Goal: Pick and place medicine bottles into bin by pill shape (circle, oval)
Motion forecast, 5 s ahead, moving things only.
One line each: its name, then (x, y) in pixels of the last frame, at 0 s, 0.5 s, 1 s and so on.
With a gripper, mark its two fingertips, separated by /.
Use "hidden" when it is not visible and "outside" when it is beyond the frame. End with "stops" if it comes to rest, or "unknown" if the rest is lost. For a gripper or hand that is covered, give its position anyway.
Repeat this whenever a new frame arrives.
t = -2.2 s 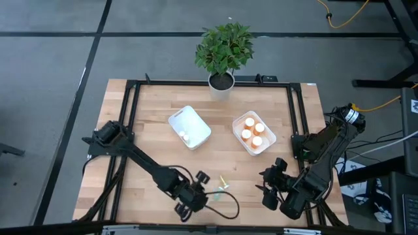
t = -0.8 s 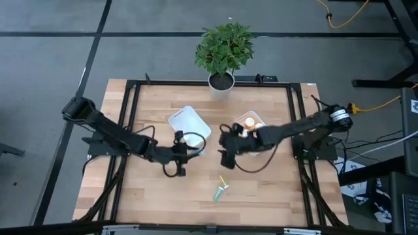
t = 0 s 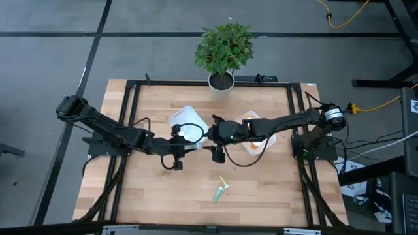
light blue medicine bottle: (196, 146) (198, 143) (200, 142) (200, 141) (200, 141) (200, 137) (200, 130) hidden hidden hidden hidden
robot's left gripper: (196, 145)/(196, 148) (198, 140)/(199, 143) (200, 142)/(200, 145) (200, 141)/(200, 144) (199, 140)/(200, 145) (188, 133)/(189, 140) (178, 126)/(179, 134) stops
robot's right gripper: (202, 148)/(203, 137) (200, 148)/(200, 137) (200, 147)/(200, 136) (200, 144)/(200, 139) (199, 144)/(200, 139) (202, 143)/(203, 138) (196, 132)/(198, 128) (195, 131)/(197, 126) (199, 134)/(201, 130) stops

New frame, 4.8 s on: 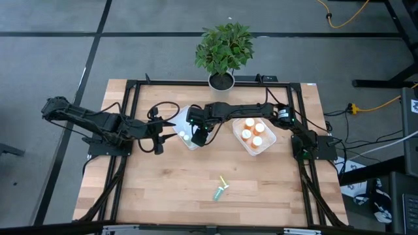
robot's right gripper: (200, 134)/(203, 130) (200, 135)/(203, 130) (197, 133)/(200, 128) (199, 140)/(202, 135) (217, 170)/(219, 164) (219, 190)/(223, 184) (217, 194)/(226, 187) (220, 204)/(230, 198) (225, 198)/(234, 191) (225, 194)/(234, 187) (224, 192)/(232, 186)

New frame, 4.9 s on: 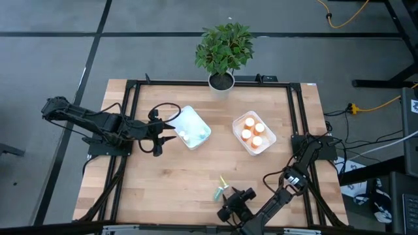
robot's left gripper: (176, 129)/(177, 136) (176, 129)/(177, 136) (176, 129)/(177, 136) (176, 129)/(177, 136) (175, 129)/(176, 136) (175, 129)/(176, 136) (175, 129)/(176, 137) (177, 126)/(179, 133) (183, 122)/(186, 128) (183, 123)/(186, 130) (175, 117)/(178, 124)
robot's right gripper: (224, 193)/(233, 186) (223, 188)/(232, 182) (222, 184)/(229, 180) (223, 185)/(228, 182) (211, 167)/(214, 162) (204, 145)/(206, 141) (198, 135)/(200, 131) (191, 135)/(193, 131) (190, 135)/(192, 130) (188, 132)/(190, 127) (194, 132)/(196, 127)

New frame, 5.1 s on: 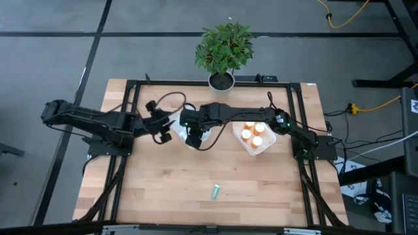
robot's left gripper: (173, 114)/(176, 120) (165, 105)/(169, 112) (164, 105)/(168, 112) (164, 106)/(168, 112) (163, 106)/(167, 112) (163, 106)/(167, 113) (163, 106)/(167, 113) (164, 107)/(167, 113) (167, 113)/(169, 120) (167, 117)/(169, 124) (168, 123)/(169, 130)
robot's right gripper: (193, 132)/(195, 127) (194, 125)/(197, 122) (195, 129)/(198, 126) (197, 137)/(200, 134) (199, 140)/(202, 136) (199, 142)/(202, 137) (198, 142)/(203, 137) (208, 155)/(211, 150) (208, 183)/(212, 178) (215, 199)/(221, 197) (212, 195)/(218, 195)

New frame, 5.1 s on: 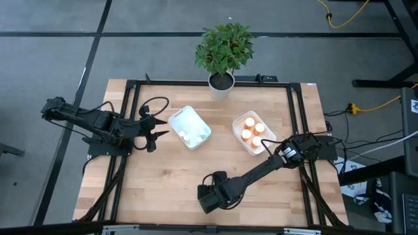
teal medicine bottle: hidden hidden hidden hidden hidden (222, 125) (228, 118) (234, 110) (224, 105) (196, 103) (201, 98)
robot's left gripper: (168, 123)/(169, 131) (167, 126)/(169, 133) (167, 126)/(168, 133) (172, 116)/(173, 124) (172, 116)/(173, 124) (171, 118)/(173, 126) (172, 118)/(173, 126) (171, 109)/(173, 116) stops
robot's right gripper: (212, 192)/(218, 192) (212, 186)/(218, 185) (210, 179)/(214, 178) (193, 147)/(196, 144) (212, 129)/(216, 126) (226, 129)/(231, 128) (235, 109)/(240, 109) (238, 99)/(242, 99) (228, 102)/(232, 102) (190, 110)/(194, 106) (204, 102)/(208, 99)

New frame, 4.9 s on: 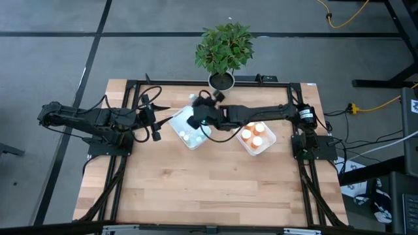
teal medicine bottle: (193, 101) (234, 89) hidden hidden (196, 121) (192, 120) (192, 119) (191, 117) (190, 116) (189, 116) (183, 112)
robot's left gripper: (171, 108)/(173, 116) (169, 104)/(172, 112) (168, 102)/(171, 109) (168, 102)/(171, 109) (172, 104)/(176, 111) (183, 109)/(185, 117) (191, 112)/(192, 120) (193, 112)/(194, 119) (193, 115)/(193, 118) (190, 112)/(191, 115) (182, 109)/(183, 112)
robot's right gripper: (195, 103)/(198, 100) (237, 92)/(241, 90) (252, 100)/(256, 97) (198, 134)/(198, 130) (192, 120)/(193, 115) (189, 120)/(190, 115) (188, 122)/(189, 117) (188, 122)/(189, 118) (188, 123)/(189, 118) (190, 126)/(192, 119) (196, 118)/(199, 112)

